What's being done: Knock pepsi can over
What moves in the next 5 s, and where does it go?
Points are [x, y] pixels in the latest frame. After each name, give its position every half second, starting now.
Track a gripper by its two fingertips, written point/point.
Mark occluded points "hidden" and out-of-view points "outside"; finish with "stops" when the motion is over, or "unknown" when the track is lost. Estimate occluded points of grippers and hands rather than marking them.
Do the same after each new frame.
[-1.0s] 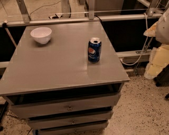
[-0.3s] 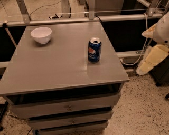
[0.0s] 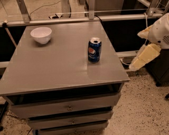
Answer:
robot gripper: [131, 69]/[138, 35] [121, 64]/[131, 33] [116, 62]/[127, 32] [112, 60]/[124, 33] [104, 59]/[117, 34] [98, 58]/[110, 35] [93, 57]/[105, 35] [90, 58]/[101, 36] [88, 58]/[99, 37] [88, 54]/[95, 43] [90, 52]/[95, 44]

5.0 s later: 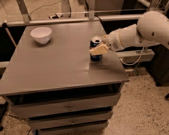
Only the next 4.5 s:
blue Pepsi can: [96, 49] [102, 47] [104, 47] [103, 50] [101, 52] [99, 53] [98, 55] [97, 55] [97, 56] [96, 54]
robot gripper: [90, 52]/[95, 44] [96, 51]/[99, 43] [99, 53]/[101, 44] [99, 56]/[101, 47] [98, 59]/[99, 50] [96, 61]/[97, 52] [95, 63]/[95, 53] [94, 64]/[94, 53] [94, 65]/[93, 53] [97, 69]/[89, 47]

